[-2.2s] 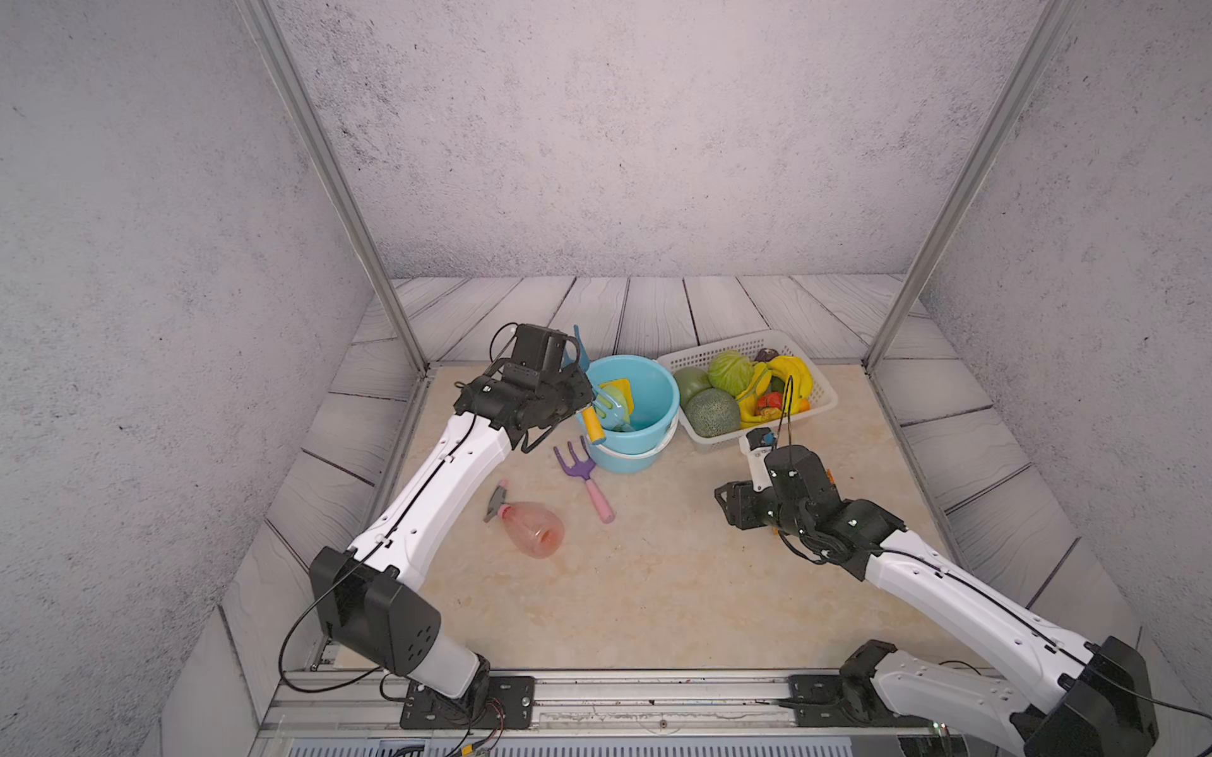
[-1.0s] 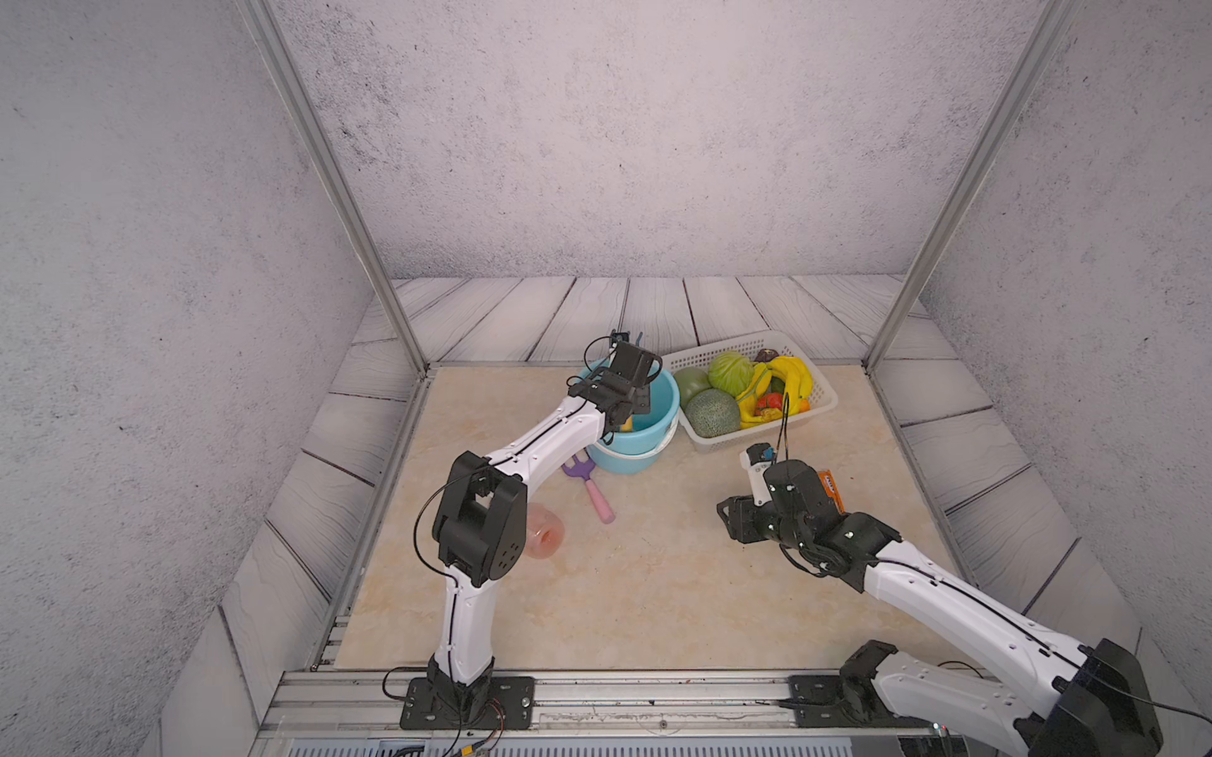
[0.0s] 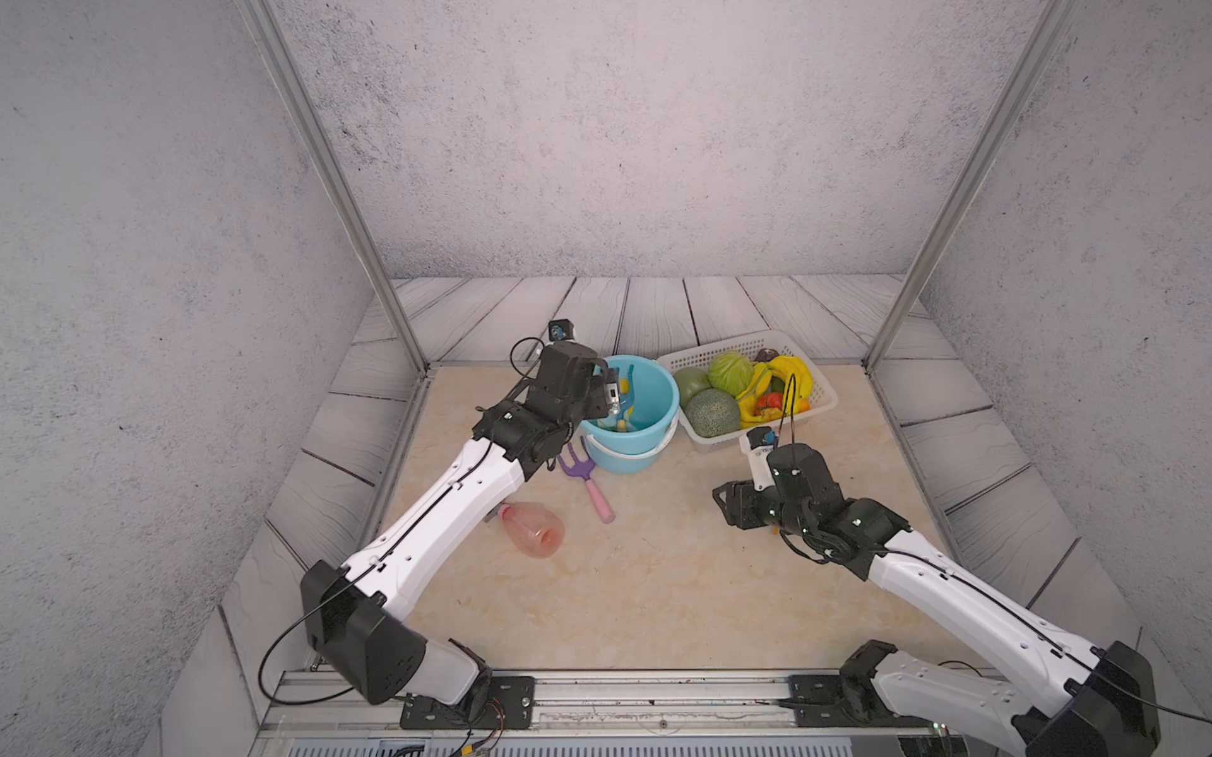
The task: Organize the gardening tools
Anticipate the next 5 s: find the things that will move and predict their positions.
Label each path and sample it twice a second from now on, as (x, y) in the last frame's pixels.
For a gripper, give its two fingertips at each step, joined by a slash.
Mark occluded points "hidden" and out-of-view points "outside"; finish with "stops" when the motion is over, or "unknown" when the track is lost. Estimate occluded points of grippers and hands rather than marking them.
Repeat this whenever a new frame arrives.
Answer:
purple rake with pink handle: (587, 479) (587, 479) (587, 479) (587, 479) (587, 479) (589, 489) (619, 514) (625, 524) stops
robot's left gripper: (563, 383)/(610, 378) (503, 482)/(555, 469) (473, 517)/(523, 494) stops
robot's right gripper: (715, 493)/(742, 489) (667, 492)/(694, 485) (615, 503)/(641, 492) (596, 511)/(618, 499) (595, 513)/(611, 504) (602, 520)/(613, 513) (646, 564)/(664, 550) (618, 529)/(640, 513) (621, 534)/(640, 520) (621, 537)/(635, 527) (627, 540)/(634, 534)

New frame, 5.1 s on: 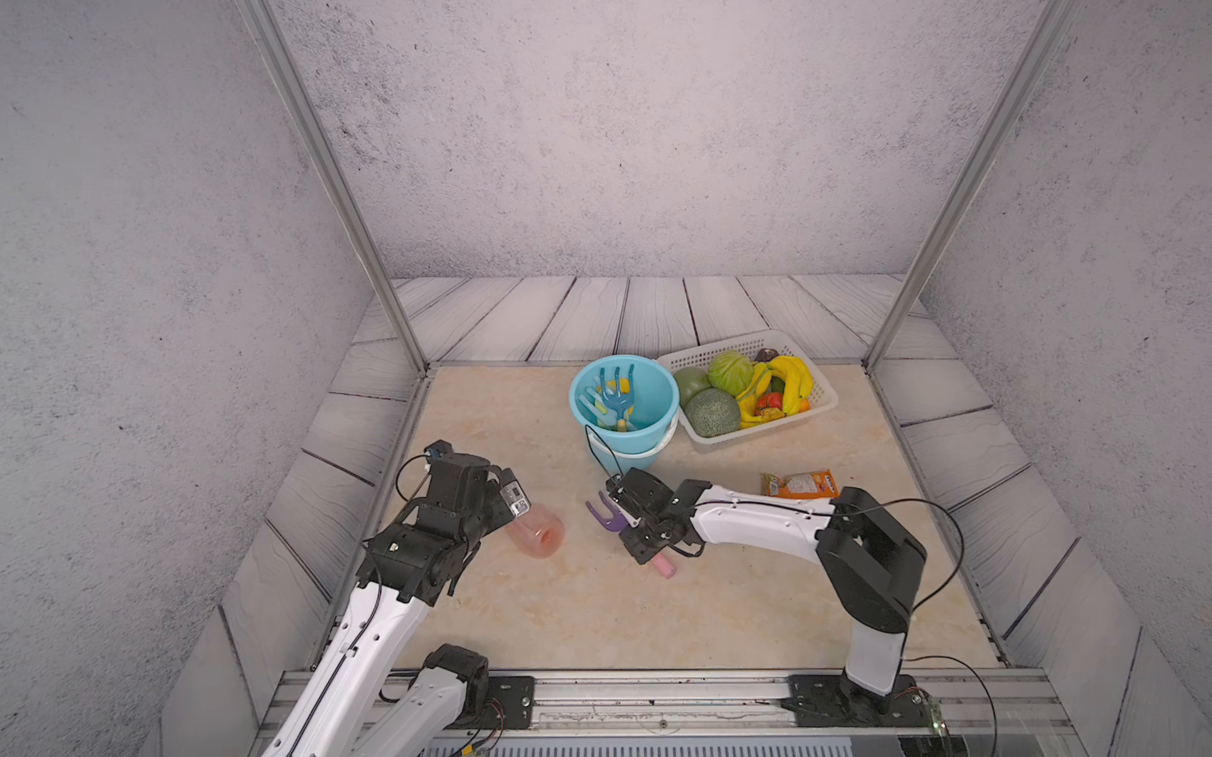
purple rake with pink handle: (633, 532) (646, 478) (648, 371) (629, 355) (625, 378) (619, 405) stops
robot's left gripper: (467, 511)/(515, 484) (478, 501)/(527, 478) (500, 509)/(547, 489) (501, 509)/(548, 488) (503, 507)/(549, 487) (500, 508)/(547, 487) (497, 504)/(539, 483) (493, 507)/(523, 482) (495, 510)/(513, 486) (496, 516)/(513, 493) (501, 520)/(516, 499)
robot's right gripper: (634, 543)/(641, 537) (658, 512)/(666, 505) (647, 384)/(656, 381) (624, 365)/(632, 362) (624, 392)/(632, 389) (617, 392)/(638, 385) (645, 380)/(670, 374) (686, 467)/(710, 463) (700, 492)/(724, 488) stops

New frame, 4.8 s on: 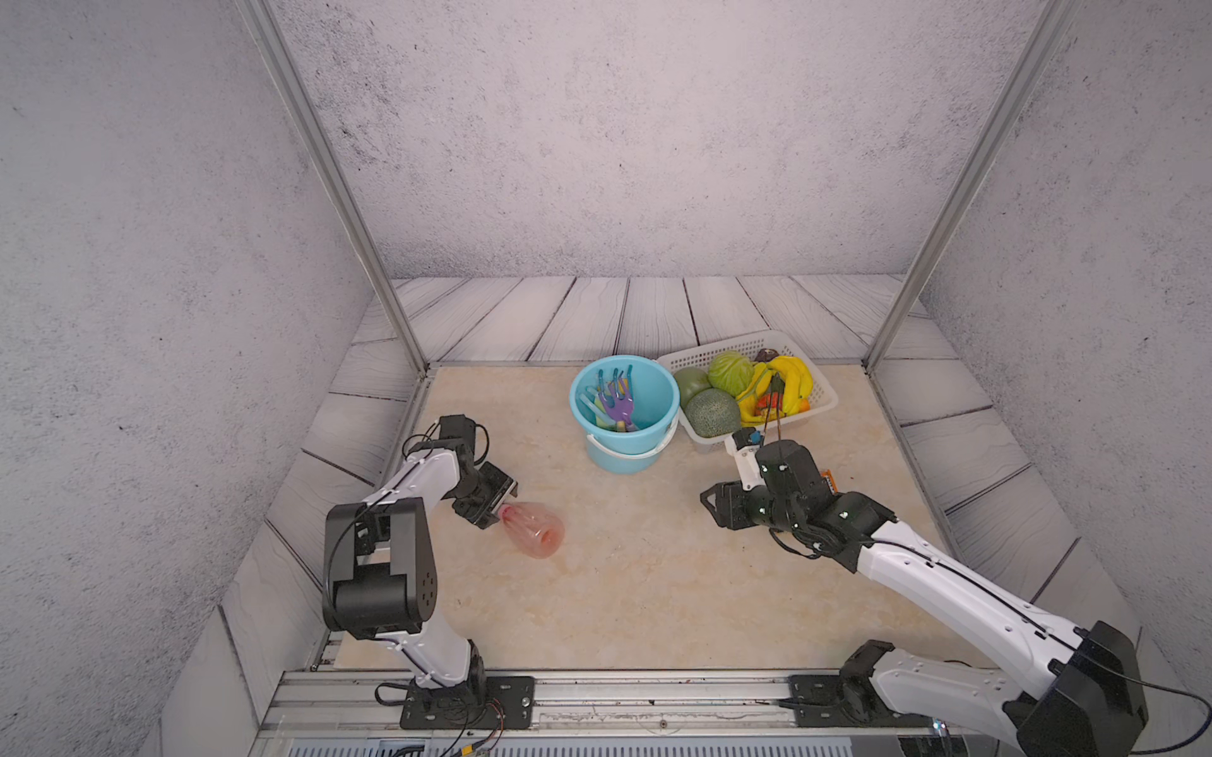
pink spray bottle: (526, 522) (526, 523) (524, 520) (511, 498) (523, 469) (555, 475) (593, 500) (608, 511) (608, 507) (613, 492) (617, 476)
robot's left gripper: (498, 518)/(515, 495) (503, 522)/(517, 502) (507, 520)/(516, 508) (490, 485)/(501, 474) (507, 441)/(523, 436) (547, 439)/(563, 441) (596, 460)/(611, 466) (621, 473)/(635, 483) (622, 473)/(636, 483) (609, 467)/(633, 482) (516, 483)/(566, 486)
robot's right gripper: (702, 497)/(726, 493) (705, 496)/(729, 493) (708, 493)/(733, 491) (709, 495)/(733, 493) (696, 483)/(719, 478) (666, 455)/(686, 448) (649, 452)/(666, 444) (632, 467)/(647, 459) (630, 468)/(638, 464) (629, 466)/(634, 463) (630, 442)/(636, 439)

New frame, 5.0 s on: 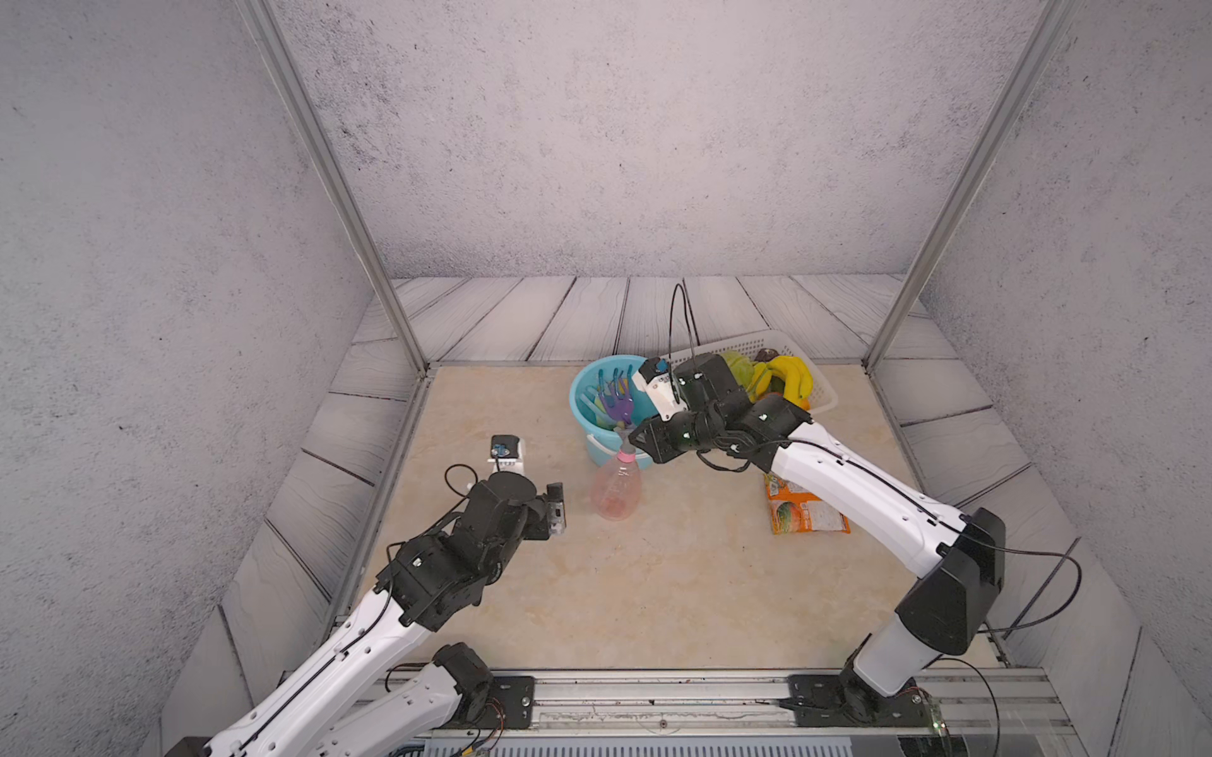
pink spray bottle: (617, 475) (596, 470) (577, 467) (562, 463) (562, 470) stops
robot's left gripper: (508, 487)/(558, 486) (458, 518)/(507, 494) (457, 524)/(504, 494) (461, 525)/(508, 495) (461, 525)/(508, 495) (463, 521)/(509, 491) (465, 521)/(510, 491) (467, 518)/(512, 488) (471, 500)/(517, 472) (477, 465)/(524, 443) (453, 443)/(505, 435)
robot's right gripper: (629, 441)/(635, 438) (581, 440)/(587, 435) (564, 443)/(570, 438) (558, 437)/(564, 432) (556, 444)/(562, 439) (556, 443)/(562, 439) (552, 448)/(566, 436) (555, 448)/(576, 431) (576, 422)/(604, 402) (684, 401)/(734, 391) (819, 421)/(876, 432)

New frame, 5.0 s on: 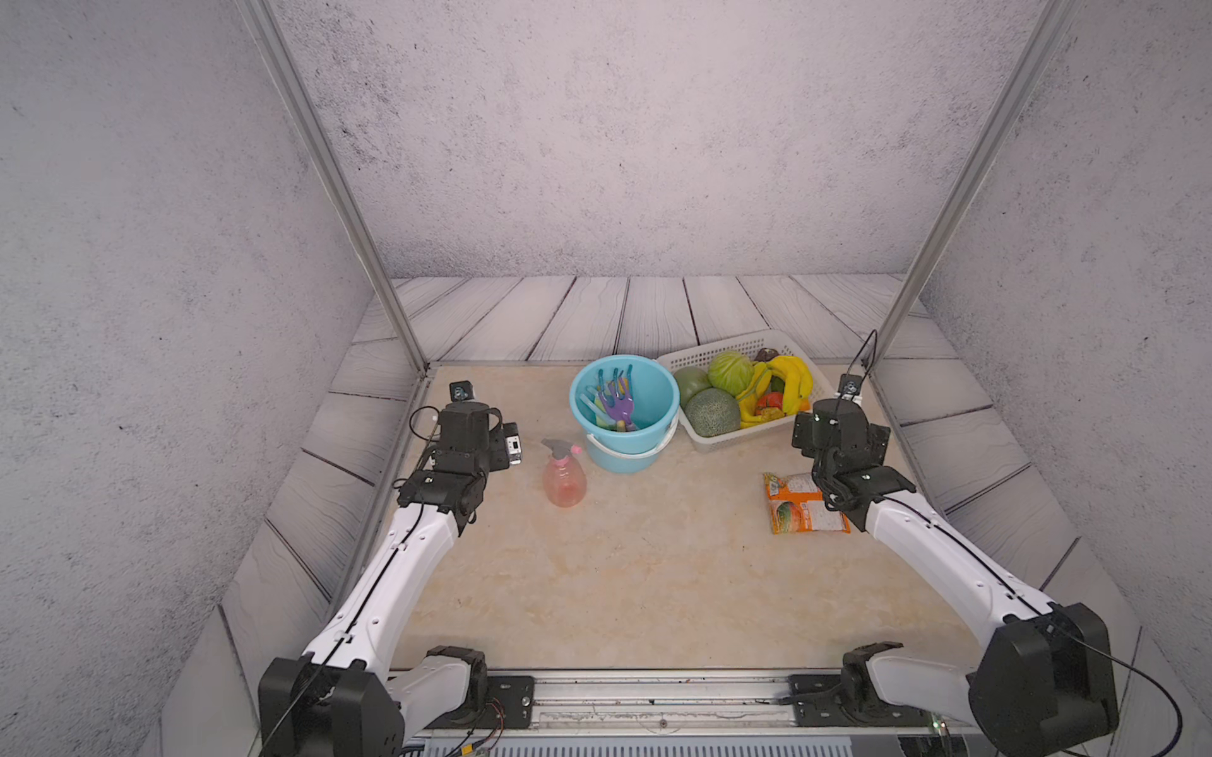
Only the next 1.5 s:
robot's left gripper: (453, 440)/(505, 431) (454, 463)/(502, 459) stops
robot's right gripper: (814, 417)/(870, 428) (831, 461)/(884, 475) (807, 458)/(857, 467) (798, 457)/(847, 463)

